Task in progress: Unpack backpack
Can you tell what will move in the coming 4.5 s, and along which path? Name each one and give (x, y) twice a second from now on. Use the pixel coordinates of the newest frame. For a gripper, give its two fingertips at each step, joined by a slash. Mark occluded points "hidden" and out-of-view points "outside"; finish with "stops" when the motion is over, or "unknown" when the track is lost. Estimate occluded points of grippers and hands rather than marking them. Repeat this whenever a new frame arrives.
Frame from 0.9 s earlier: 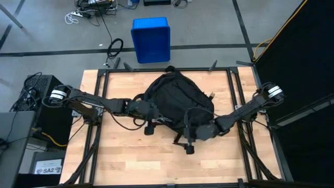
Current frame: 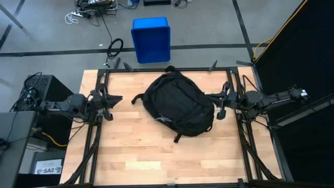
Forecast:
robot's left gripper: (123, 97)/(123, 97) (131, 104)/(131, 104) stops

